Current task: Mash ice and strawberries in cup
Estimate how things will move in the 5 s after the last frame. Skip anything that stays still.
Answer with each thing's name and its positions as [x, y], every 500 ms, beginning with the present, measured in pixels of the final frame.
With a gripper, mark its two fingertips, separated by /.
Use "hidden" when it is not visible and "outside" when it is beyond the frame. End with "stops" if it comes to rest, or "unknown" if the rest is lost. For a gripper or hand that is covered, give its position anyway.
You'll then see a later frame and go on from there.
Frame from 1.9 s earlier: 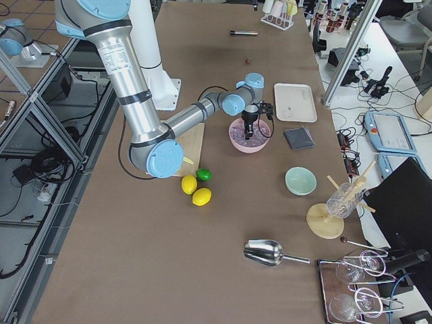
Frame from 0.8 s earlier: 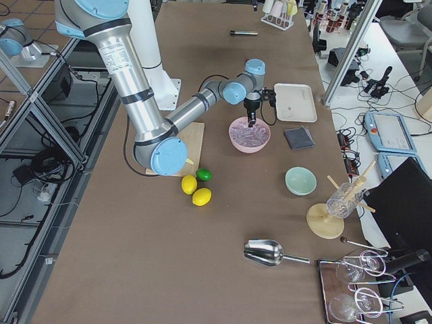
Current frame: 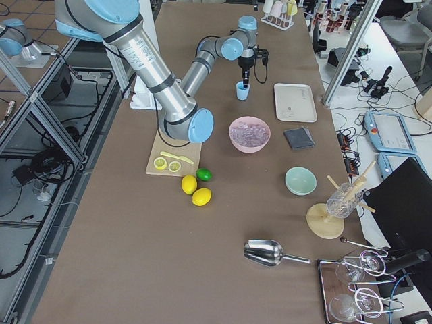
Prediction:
robot's left gripper: [254, 8]/[253, 12] [253, 10]/[252, 14] [253, 10]/[252, 14] [253, 10]/[253, 13] [253, 10]/[253, 13] [253, 10]/[253, 13] [254, 13]/[253, 16] [257, 22]/[255, 26] [258, 43]/[255, 47] [256, 53]/[252, 58] [251, 54]/[248, 61]
robot's right gripper: [243, 81]/[243, 85] [243, 74]/[243, 77] [244, 79]/[244, 81] [244, 82]/[244, 85] [243, 83]/[243, 85] [243, 80]/[243, 86] [252, 82]/[252, 92] [268, 109]/[270, 122] [267, 145]/[273, 161] [256, 176]/[264, 195] [251, 182]/[260, 202]

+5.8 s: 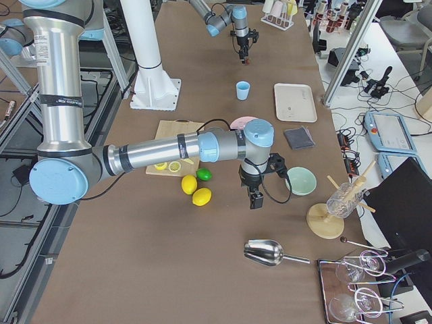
red strawberry: [248, 61] [247, 61] [247, 62] [246, 62] [247, 61] [246, 63] [243, 65] [241, 69] [242, 76] [243, 81] [243, 84]
robot's left gripper: [244, 57]/[240, 64] [243, 60]/[240, 65] [244, 60]/[241, 65] [244, 60]/[242, 65] [244, 61]/[243, 64] [245, 58]/[244, 60] [245, 59]/[244, 61] [237, 74]/[236, 76] [240, 80]/[238, 83] stops
robot's right gripper: [244, 187]/[253, 207] [242, 189]/[250, 209] [241, 190]/[249, 210] [239, 191]/[247, 211] stops

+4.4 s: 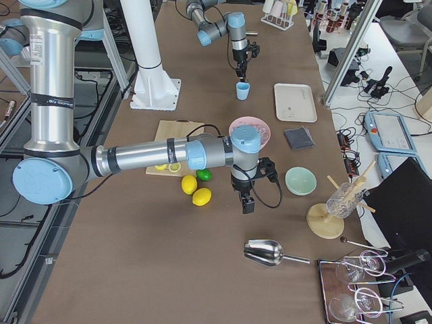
robot's left gripper: [241, 81]/[239, 83] [240, 82]/[239, 84] [242, 82]/[240, 87] [251, 63]/[248, 70] [265, 36]/[264, 43] [270, 19]/[269, 27] [262, 19]/[261, 27] [255, 25]/[255, 32] [250, 28]/[250, 35] [248, 30]/[248, 36] [247, 32]/[247, 36]
robot's right gripper: [237, 192]/[246, 212] [237, 192]/[246, 212] [237, 192]/[246, 212] [239, 191]/[248, 211] [239, 190]/[248, 210] [239, 190]/[248, 210] [240, 192]/[249, 212] [240, 197]/[249, 216] [242, 197]/[252, 216] [241, 199]/[252, 218] [240, 201]/[251, 219]

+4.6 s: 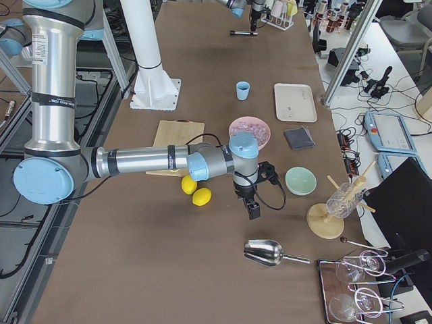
steel muddler with black tip: [244, 33] [244, 33] [245, 32] [252, 30] [262, 29] [270, 34] [269, 40] [265, 47] [260, 53] [255, 58] [250, 63]
robot's left gripper: [248, 30]/[248, 36] [247, 32]/[247, 36] [248, 34]/[248, 36] [256, 30]/[256, 32] [270, 23]/[271, 25] [276, 29]/[277, 31] [275, 36]/[276, 37] [269, 44]/[269, 45] [264, 43]/[264, 44] [258, 47]/[258, 49] [250, 55]/[250, 57]
robot's right gripper: [241, 200]/[252, 218] [240, 201]/[250, 220] [240, 200]/[251, 219] [240, 199]/[252, 217] [244, 190]/[256, 208] [242, 187]/[253, 205] [239, 188]/[250, 206] [237, 190]/[247, 208] stops

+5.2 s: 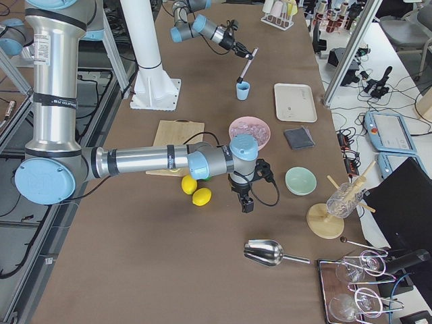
steel muddler with black tip: [248, 65] [247, 68] [247, 70] [249, 71] [250, 71] [252, 69] [253, 70] [252, 73] [259, 65] [264, 55] [261, 44]
robot's left gripper: [250, 57]/[250, 59] [249, 60]/[249, 62] [250, 62]/[250, 64] [252, 62]/[252, 64] [252, 63]/[252, 65] [255, 57]/[255, 59] [255, 63]/[255, 65] [254, 65]/[254, 67] [256, 59]/[256, 61] [271, 48]/[271, 50] [275, 37]/[275, 39]

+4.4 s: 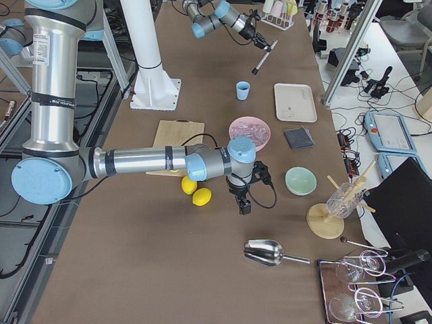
steel muddler with black tip: [265, 57] [261, 46] [258, 34] [254, 26] [248, 28] [244, 30] stops
robot's left gripper: [268, 50]/[268, 52] [275, 40]/[275, 42] [268, 28]/[269, 30] [258, 22]/[258, 24] [253, 25]/[253, 27] [247, 29]/[247, 31] [246, 27]/[247, 32] [261, 15]/[263, 21] outside/[269, 1] outside/[256, 2] outside/[254, 2]

